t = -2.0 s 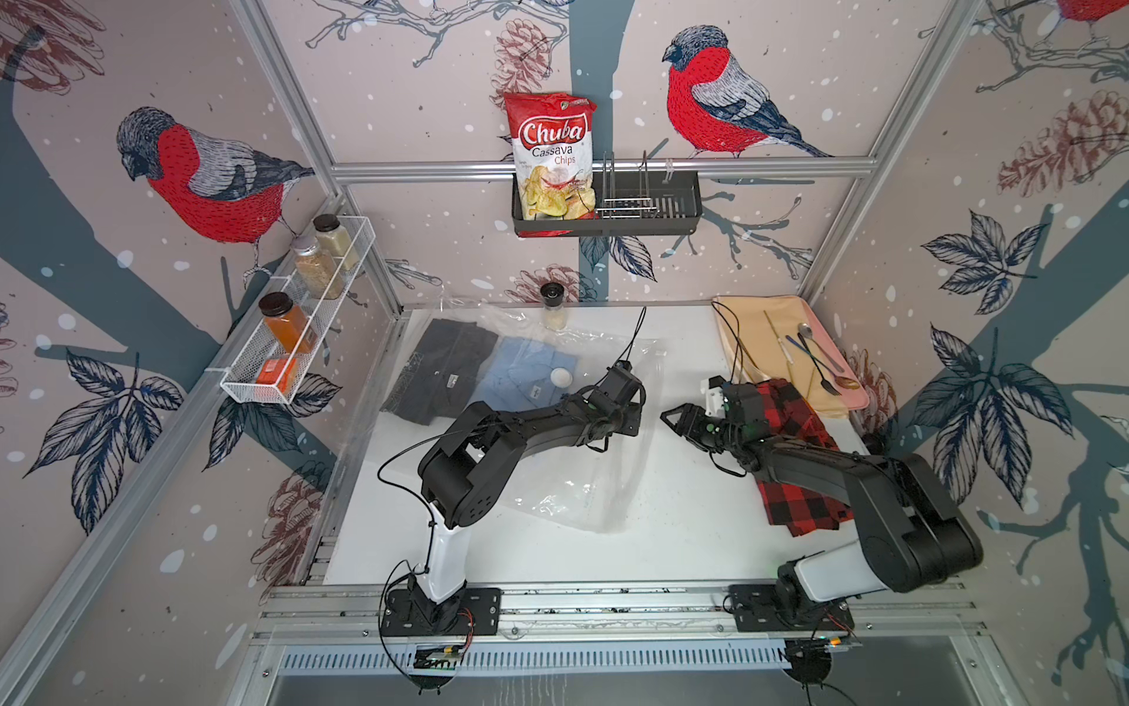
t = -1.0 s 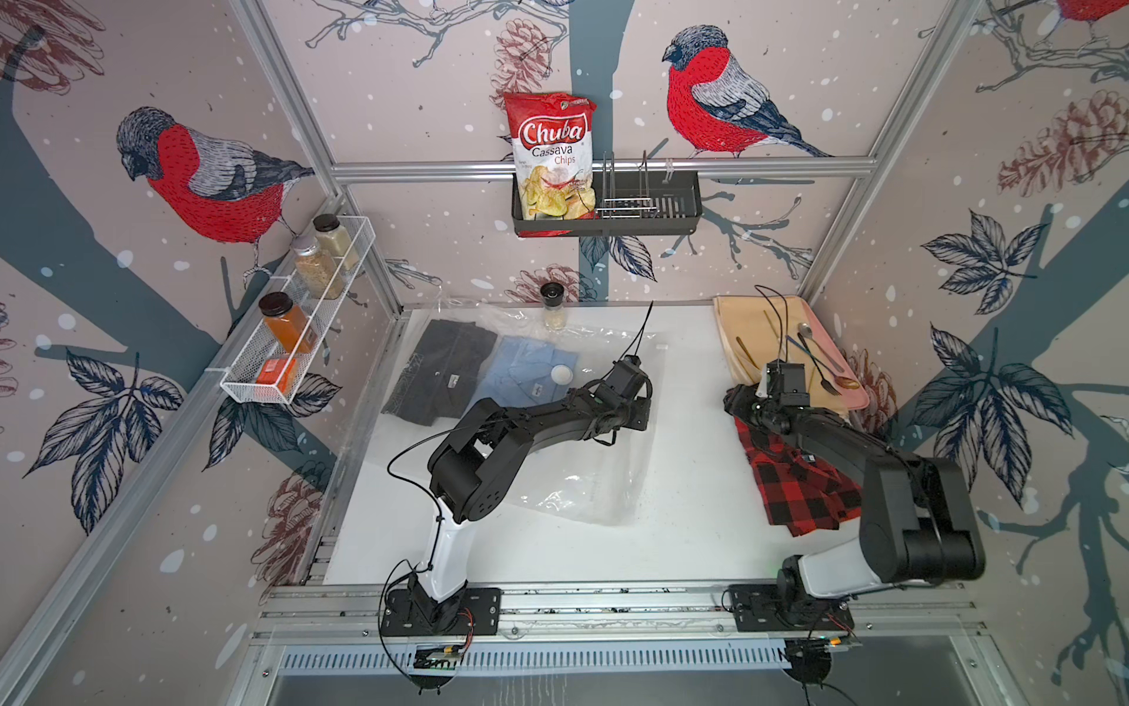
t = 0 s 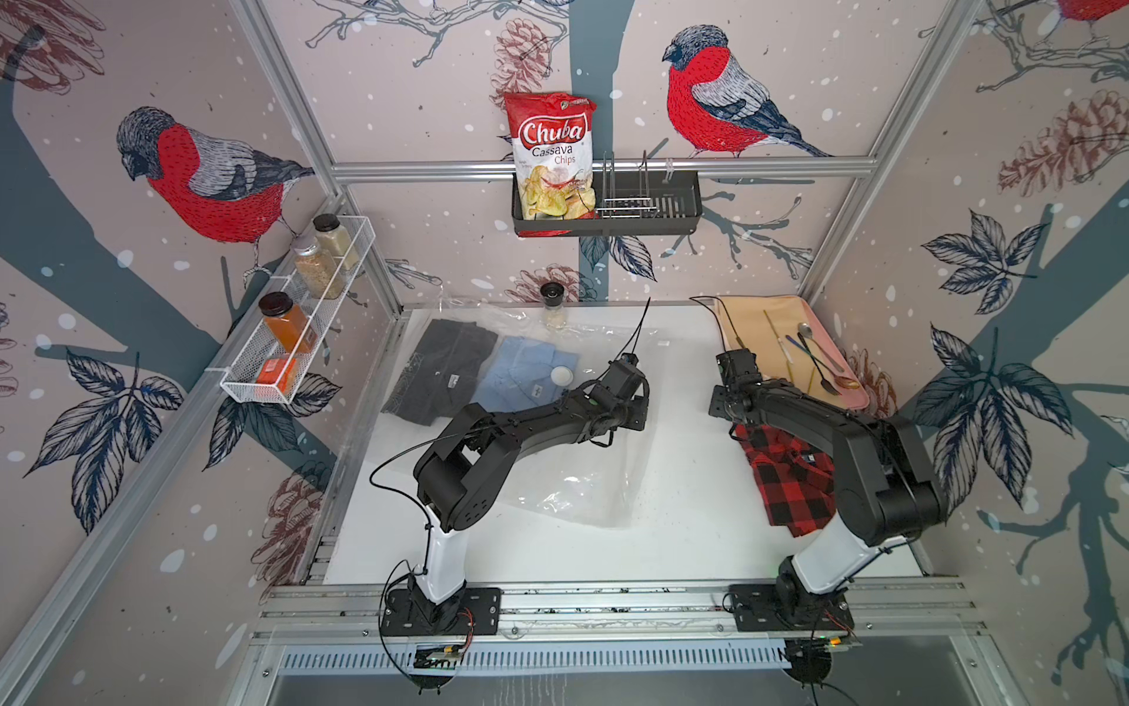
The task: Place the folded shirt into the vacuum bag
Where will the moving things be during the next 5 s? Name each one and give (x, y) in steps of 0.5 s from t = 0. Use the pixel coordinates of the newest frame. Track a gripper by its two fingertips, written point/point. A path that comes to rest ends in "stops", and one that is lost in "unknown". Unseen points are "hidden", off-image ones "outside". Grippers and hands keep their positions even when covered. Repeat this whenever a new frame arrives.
red plaid folded shirt: (796, 457) (792, 457) (788, 457) (770, 457) (737, 455) (725, 443) (707, 436) (697, 432) stops
robot's right gripper: (719, 404)/(745, 411) (716, 411)/(741, 417) (727, 415)/(729, 415) (699, 417)/(700, 417) (677, 408)/(678, 408) (675, 390)/(676, 391) (651, 390)/(652, 390) (644, 383)/(644, 383) (638, 378)/(644, 385) (653, 407)/(669, 413) (651, 459)/(670, 458)

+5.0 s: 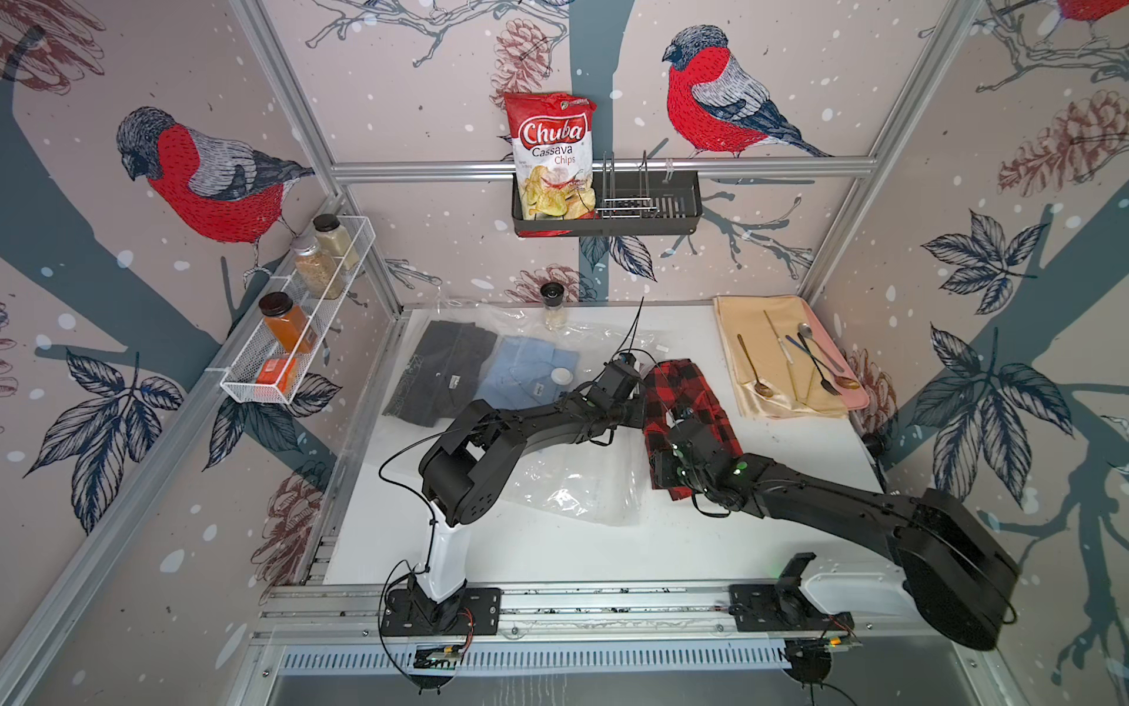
red plaid folded shirt: (690, 429) (690, 427) (688, 426) (682, 428) (675, 431) (674, 432) (674, 432) (675, 432) (674, 431) (669, 428) (665, 427)
robot's right gripper: (651, 459)/(670, 458) (650, 471)/(675, 470) (665, 464)/(667, 464) (659, 449)/(660, 449) (634, 453)/(637, 454) (646, 437)/(658, 441) (635, 459)/(646, 463) (712, 401)/(726, 413) (706, 400)/(719, 413) (687, 398)/(688, 399) (664, 394)/(665, 395)

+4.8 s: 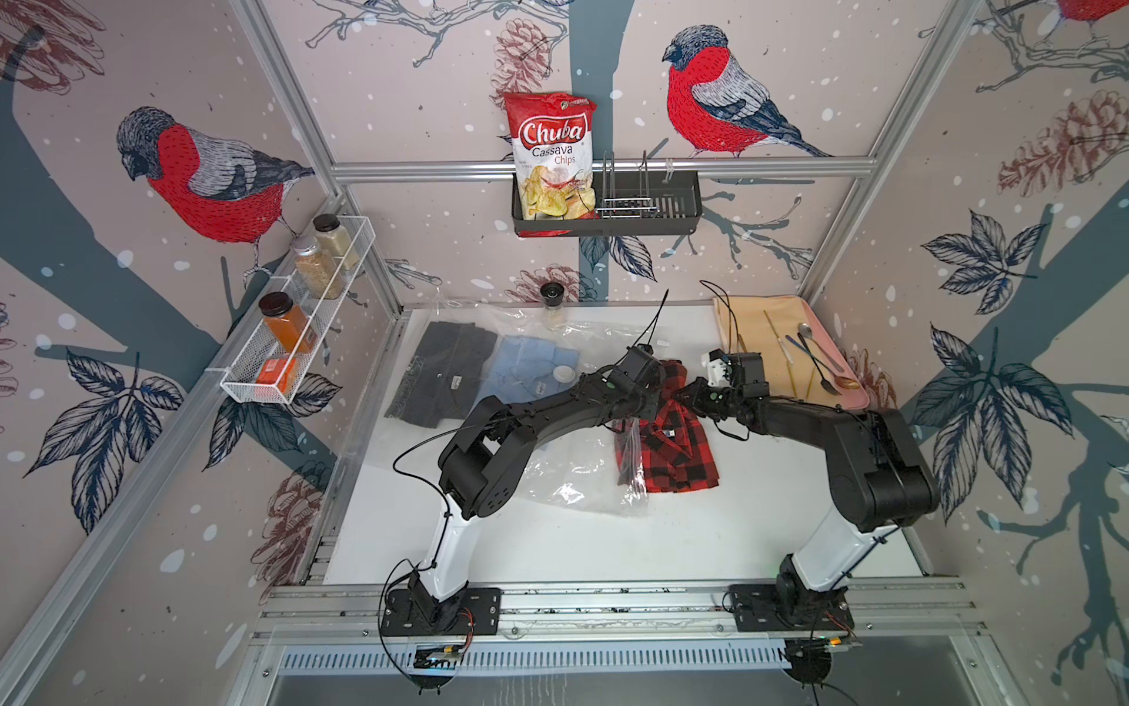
red plaid folded shirt: (667, 427) (663, 427) (660, 427) (648, 426) (631, 423) (618, 417) (612, 415) (617, 418) (616, 418) (613, 418) (607, 417)
robot's right gripper: (672, 395)/(673, 396) (662, 387)/(674, 396) (681, 435)/(704, 449) (668, 451)/(671, 453) (644, 441)/(647, 443) (625, 433)/(627, 436) (620, 432)/(628, 441) (653, 409)/(665, 422) (654, 404)/(667, 415) (648, 405)/(650, 406) (638, 403)/(639, 404)

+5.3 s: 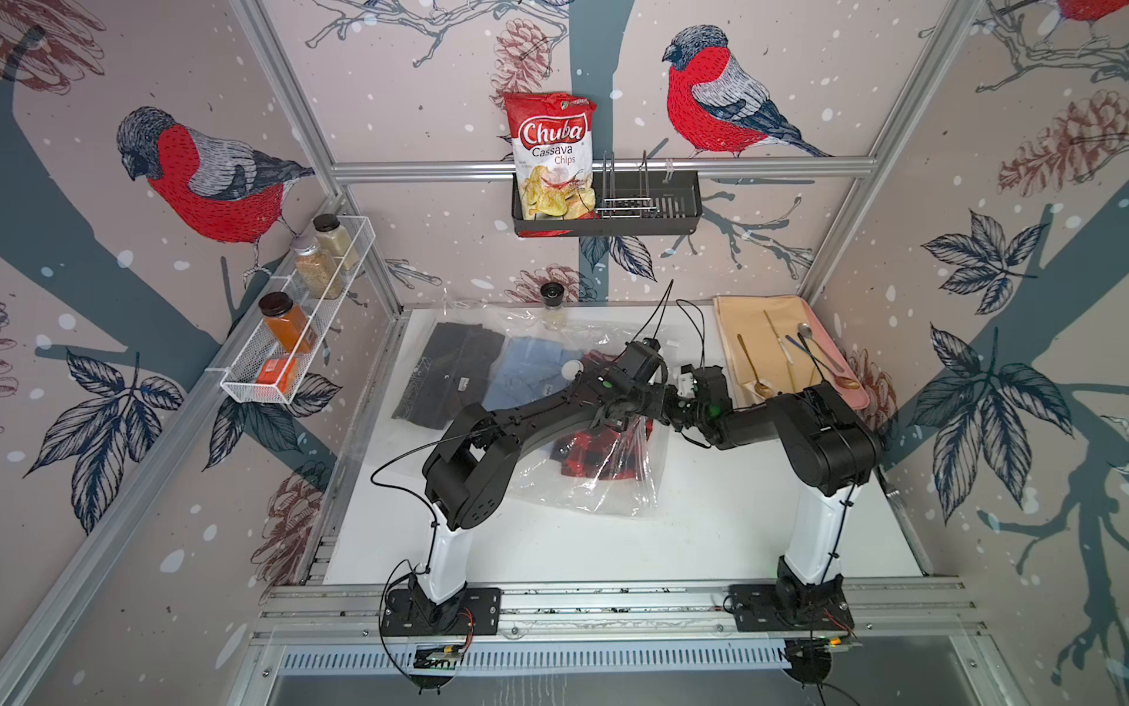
red plaid folded shirt: (607, 417) (607, 417) (608, 417) (609, 418) (609, 418) (609, 417) (609, 417) (610, 417) (610, 417) (623, 428) (637, 440)
clear vacuum bag: (536, 409) (536, 409) (537, 410) (538, 413) (538, 414) (538, 415) (538, 415) (540, 415) (540, 415) (543, 427) (546, 440)
light blue folded shirt: (527, 387) (527, 387) (528, 390) (529, 394) (529, 394) (529, 394) (529, 394) (529, 394) (529, 394) (539, 406) (550, 421)
dark gray folded shirt: (450, 374) (450, 374) (452, 375) (452, 376) (452, 376) (452, 376) (452, 376) (452, 376) (452, 378) (458, 394) (464, 413)
robot's left gripper: (659, 398)/(660, 399) (660, 398)/(661, 398) (658, 394)/(670, 397) (620, 402)/(639, 404) (583, 421)/(601, 421) (565, 400)/(584, 398) (510, 384)/(528, 379) (485, 363)/(502, 356) (467, 375)/(484, 368) (458, 418)/(476, 409) (457, 350)/(473, 341)
robot's right gripper: (639, 401)/(640, 403) (653, 396)/(659, 405) (697, 392)/(706, 404) (649, 371)/(662, 379) (648, 417)/(662, 426) (640, 378)/(655, 384) (613, 415)/(626, 422) (621, 390)/(635, 395) (594, 413)/(607, 419) (619, 444)/(633, 447) (619, 381)/(633, 387)

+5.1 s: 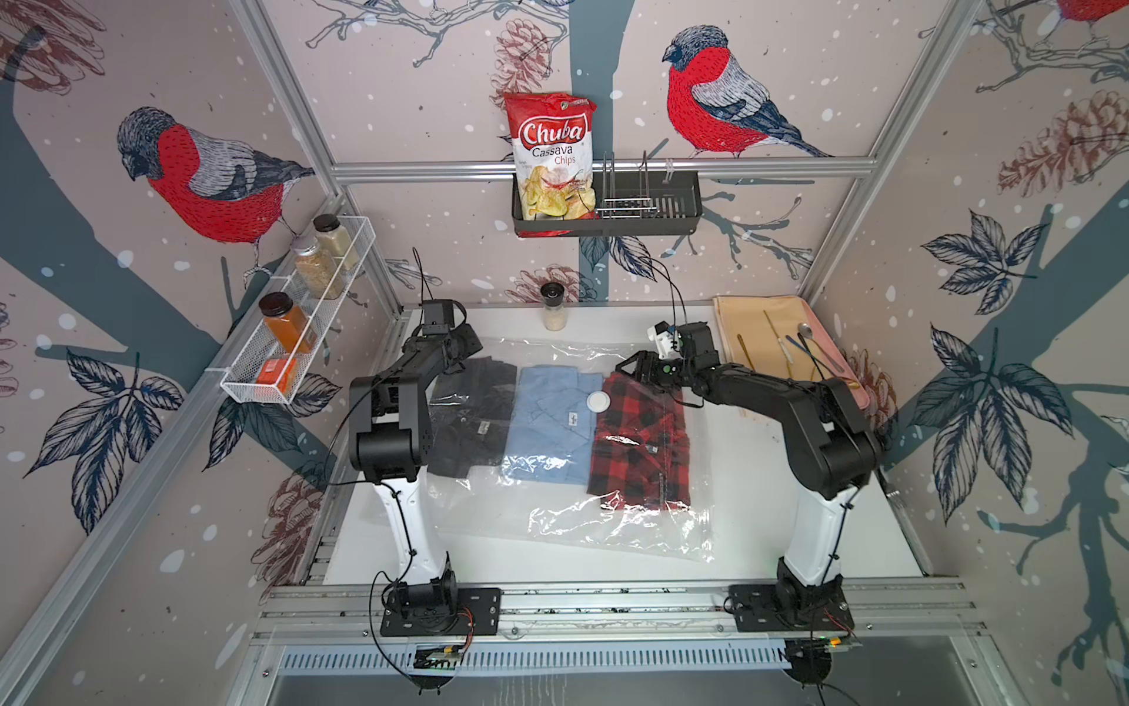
robot's left gripper: (460, 349)/(476, 340) (452, 359)/(466, 350) (472, 356)/(489, 348) (501, 389)/(519, 383) (515, 420)/(533, 414) (529, 390)/(549, 386) (595, 340)/(627, 345) (625, 341)/(650, 351) (639, 338)/(659, 348) (642, 322)/(654, 337) (649, 320)/(653, 331)
robot's right gripper: (616, 368)/(629, 376) (636, 351)/(648, 361) (622, 363)/(637, 370) (631, 386)/(646, 393) (645, 414)/(659, 422) (677, 385)/(692, 395) (709, 379)/(722, 392) (692, 369)/(701, 378) (682, 364)/(683, 364) (663, 352)/(663, 352) (650, 353)/(650, 353)

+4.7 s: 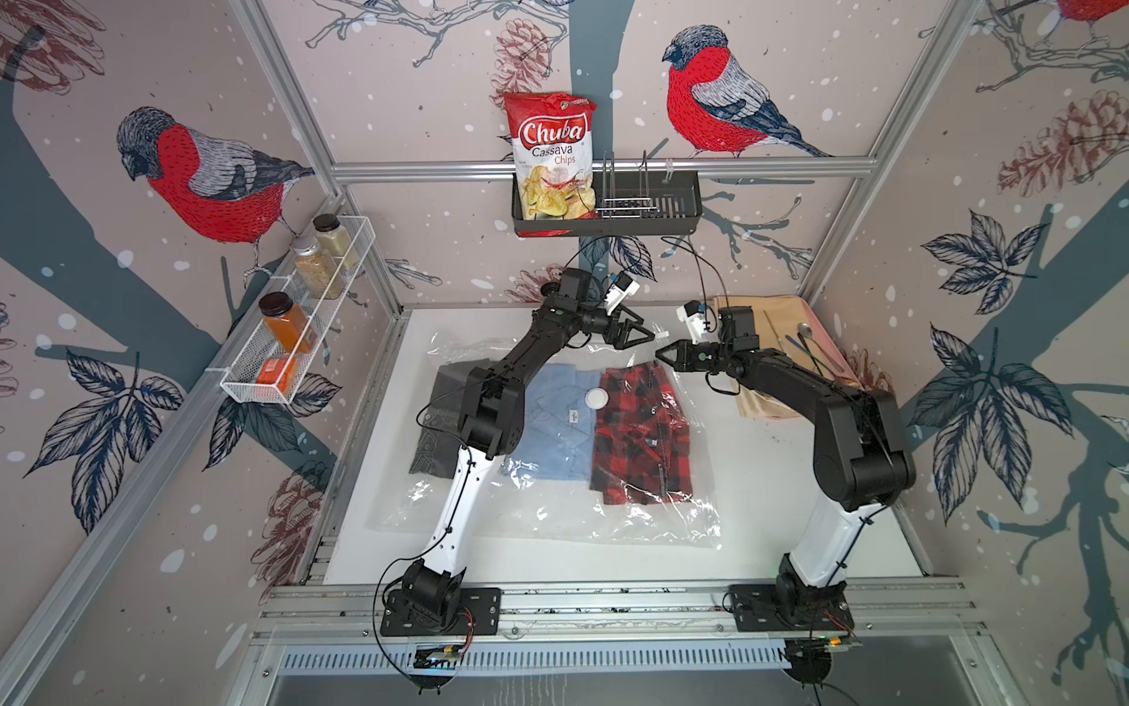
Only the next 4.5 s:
red plaid folded shirt: (642, 436) (641, 435) (640, 434) (640, 433) (640, 432) (640, 432) (640, 432) (641, 427) (643, 420) (644, 413)
robot's left gripper: (644, 321)/(653, 336) (649, 321)/(652, 330) (649, 327)/(651, 332) (648, 329)/(648, 329) (650, 322)/(650, 323) (651, 320)/(651, 320) (651, 321)/(651, 321) (651, 316)/(651, 317) (647, 295)/(647, 296) (641, 291)/(642, 291)
robot's right gripper: (656, 354)/(656, 354) (650, 354)/(650, 354) (648, 355)/(649, 355) (646, 353)/(654, 352) (656, 337)/(666, 335) (647, 333)/(651, 331) (647, 332)/(650, 331) (649, 331)/(650, 330) (657, 329)/(658, 329) (660, 339)/(662, 338)

